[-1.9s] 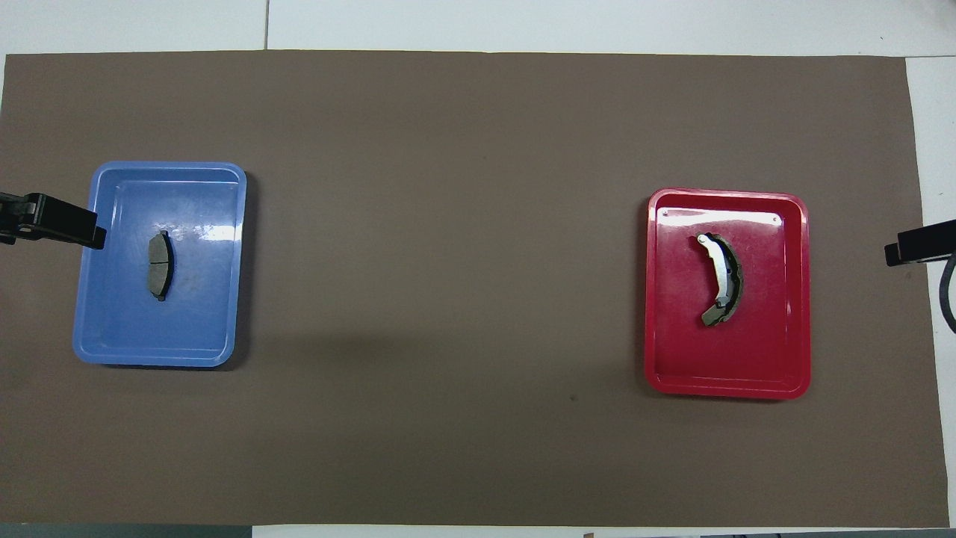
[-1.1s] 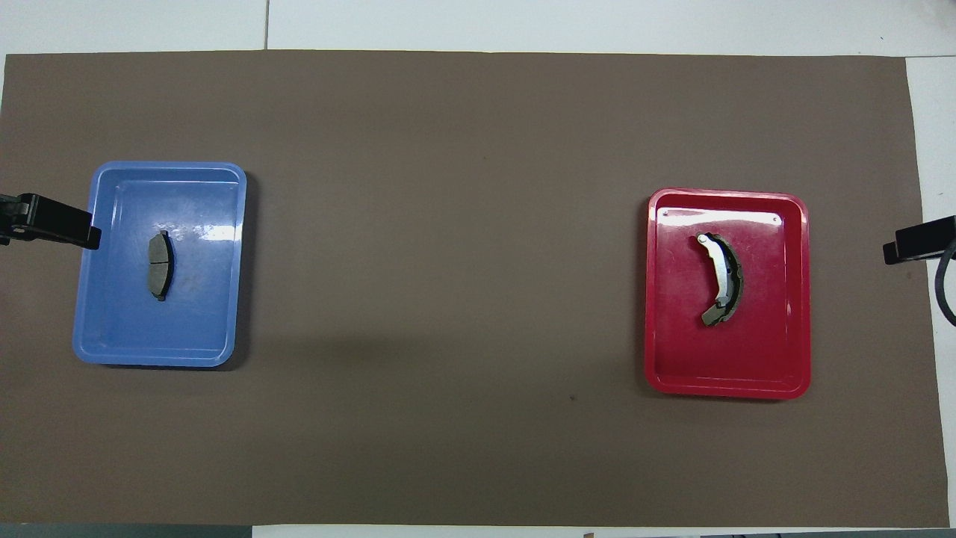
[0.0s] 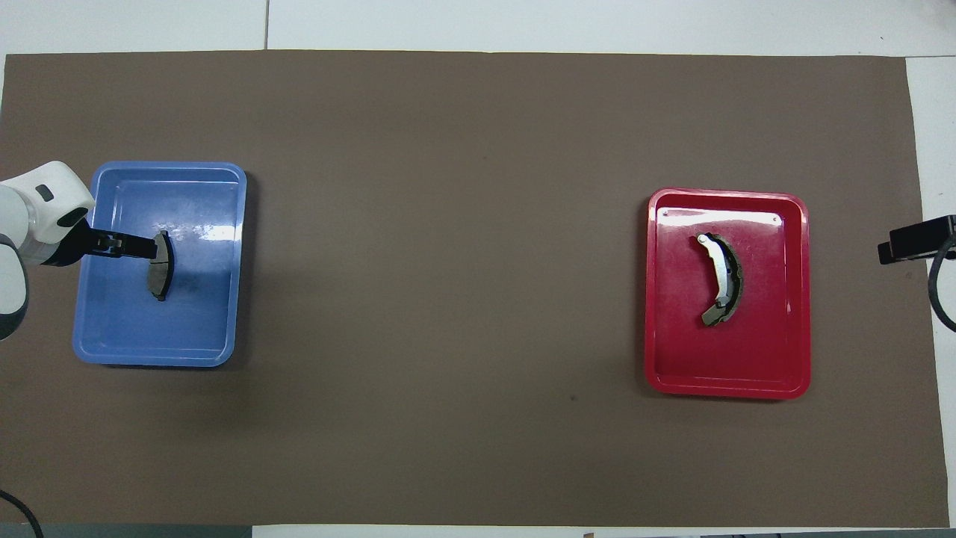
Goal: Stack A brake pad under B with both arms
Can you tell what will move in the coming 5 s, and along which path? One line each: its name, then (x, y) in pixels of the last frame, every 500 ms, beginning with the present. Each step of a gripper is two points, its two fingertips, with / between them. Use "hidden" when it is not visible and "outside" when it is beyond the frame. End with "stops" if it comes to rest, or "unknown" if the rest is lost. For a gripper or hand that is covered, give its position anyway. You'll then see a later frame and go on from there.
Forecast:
flat grey brake pad: (160, 265) (160, 265) (160, 265) (158, 245) (262, 234) (392, 247) (437, 262) stops
curved brake shoe with white rib: (723, 278) (723, 278) (723, 278) (723, 278) (723, 278) (723, 278) (723, 278) (723, 278) (723, 278) (723, 278) (705, 259)
robot's left gripper: (144, 246)/(86, 242) (173, 259)/(124, 256) (171, 268)/(140, 266) (145, 257)/(122, 256) (273, 230)/(249, 231) (405, 245)/(382, 247) (446, 260)/(425, 260) (458, 266)/(421, 266) (408, 230)/(353, 237) (253, 209)/(190, 213) (114, 214)/(36, 215)
robot's right gripper: outside/(889, 252) outside/(888, 252) outside/(888, 253) outside/(888, 253) outside/(882, 250) (861, 246)/(794, 249) (778, 258)/(723, 262) (751, 263)/(701, 266) (749, 273)/(703, 275) (740, 277)/(714, 278) (735, 267)/(711, 269)

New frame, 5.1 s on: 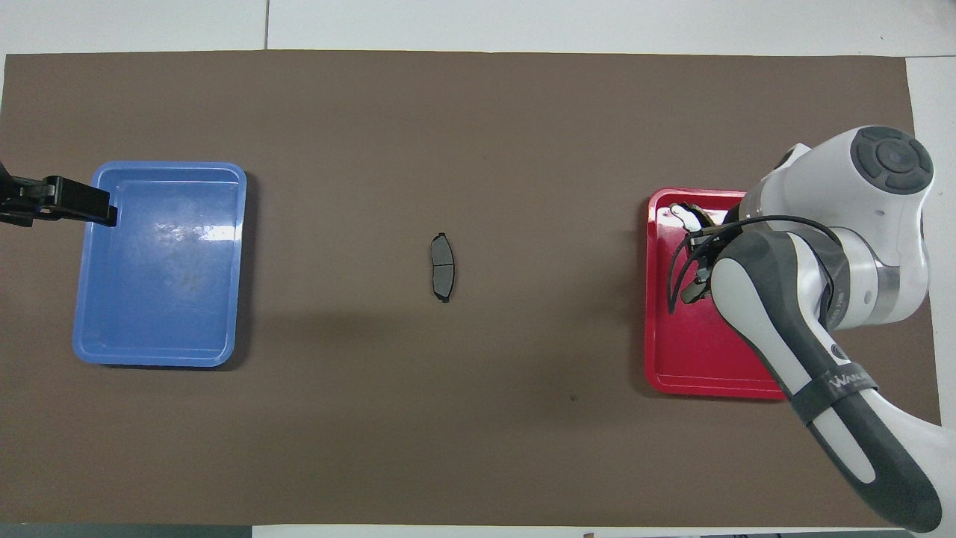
curved brake shoe with white rib: (699, 253) (564, 235) (471, 250) (452, 254) (446, 259) (447, 262) (439, 272) stops
robot's left gripper: (102, 214)/(21, 215) (90, 237)/(6, 238) stops
robot's right gripper: (723, 251)/(698, 255) (589, 231)/(563, 235) (493, 250)/(469, 252) (463, 260)/(439, 263) (466, 252)/(442, 254) (467, 257)/(444, 259) (462, 268)/(439, 271) (469, 270)/(427, 275) (532, 222)/(474, 226) (767, 206)/(696, 202) (939, 245)/(857, 240)

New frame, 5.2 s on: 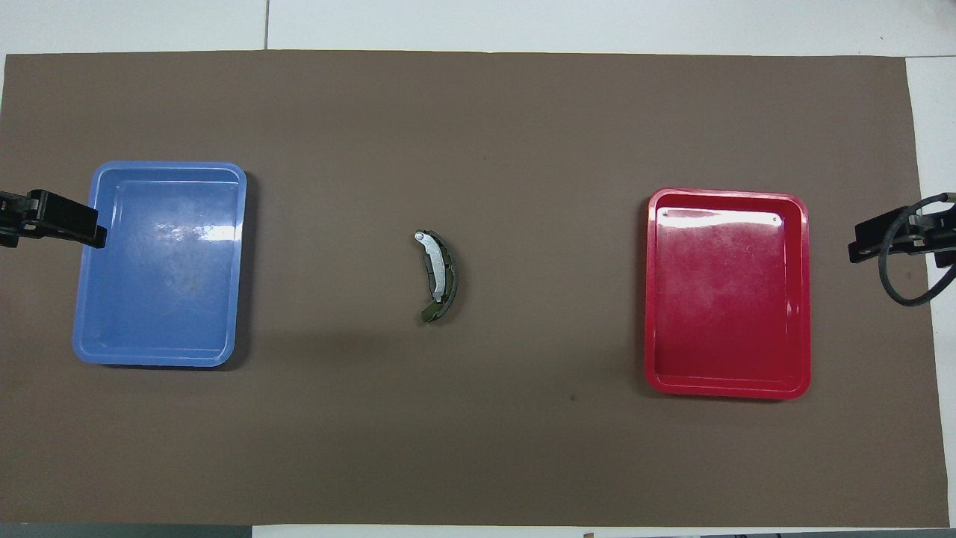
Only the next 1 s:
robot's right gripper: (942, 257)/(859, 252) outside/(876, 271) outside/(896, 268)

